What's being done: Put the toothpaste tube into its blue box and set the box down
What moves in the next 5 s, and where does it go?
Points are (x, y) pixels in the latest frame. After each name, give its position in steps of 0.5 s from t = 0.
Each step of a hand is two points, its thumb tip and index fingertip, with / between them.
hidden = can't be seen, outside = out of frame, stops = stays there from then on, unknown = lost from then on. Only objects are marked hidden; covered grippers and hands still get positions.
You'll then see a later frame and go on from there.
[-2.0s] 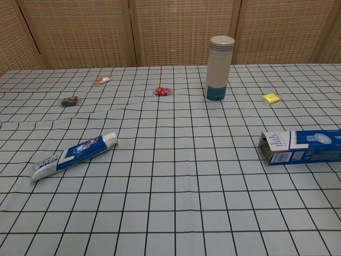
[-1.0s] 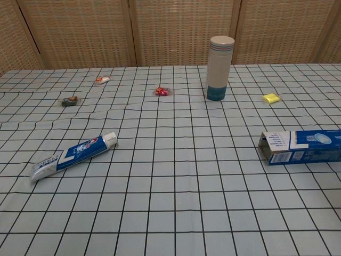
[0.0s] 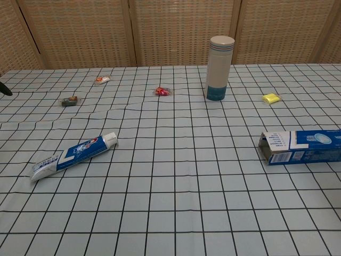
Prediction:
blue and silver toothpaste tube: (75, 155) (75, 155) (75, 155) (75, 155) (75, 154) (73, 142) (62, 109) (56, 84) (55, 73) (58, 68) (62, 64)
left robot hand: (0, 136)/(12, 95) (41, 155)/(50, 122) (54, 162)/(61, 131) (57, 170)/(63, 141) (59, 172)/(64, 147) (56, 156)/(61, 138) (45, 117)/(51, 101) (38, 88)/(45, 73) (37, 75)/(45, 60) (43, 68)/(50, 54) (48, 65)/(55, 51)
right robot hand: outside outside outside outside outside outside (340, 139)/(329, 90) (330, 157)/(308, 105) (323, 160)/(296, 114) (325, 157)/(302, 118) (322, 157)/(311, 126)

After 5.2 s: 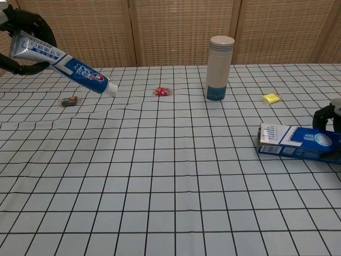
blue and silver toothpaste tube: (63, 63) (82, 35) (115, 12) (142, 9) (153, 11) (167, 9) (188, 7) (197, 7) (206, 6) hidden hidden
blue toothpaste box: (309, 144) (287, 122) (269, 97) (264, 83) (265, 81) (263, 82) (259, 80) (257, 79) (257, 72) (261, 63) (264, 56)
left robot hand: (50, 64)/(56, 50) (63, 32)/(69, 21) (76, 6)/(81, 0) outside outside outside outside outside outside outside outside
right robot hand: (320, 156)/(314, 130) (292, 135)/(289, 107) (270, 111)/(270, 83) (265, 96)/(268, 70) (266, 94)/(269, 68) (265, 96)/(267, 70) (261, 94)/(265, 68) (259, 92)/(263, 66) (259, 86)/(262, 61) (262, 75)/(266, 52) (266, 68)/(272, 47)

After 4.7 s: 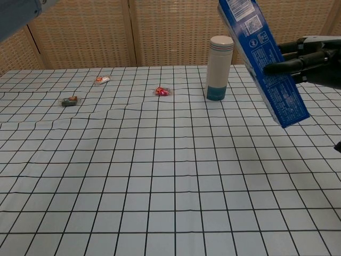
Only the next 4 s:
blue toothpaste box: (263, 59) (265, 54) (265, 54) (267, 52) (273, 50) (285, 57) (307, 104) (322, 146) (327, 155)
left robot hand: outside outside outside outside outside outside (83, 59)/(96, 12) (47, 85)/(61, 34) outside
right robot hand: (263, 69)/(269, 49) (268, 67)/(274, 46) (268, 67)/(274, 46) (271, 65)/(277, 44) (276, 62)/(282, 41) (288, 69)/(293, 47) (313, 117)/(311, 89) (336, 154)/(331, 129) outside

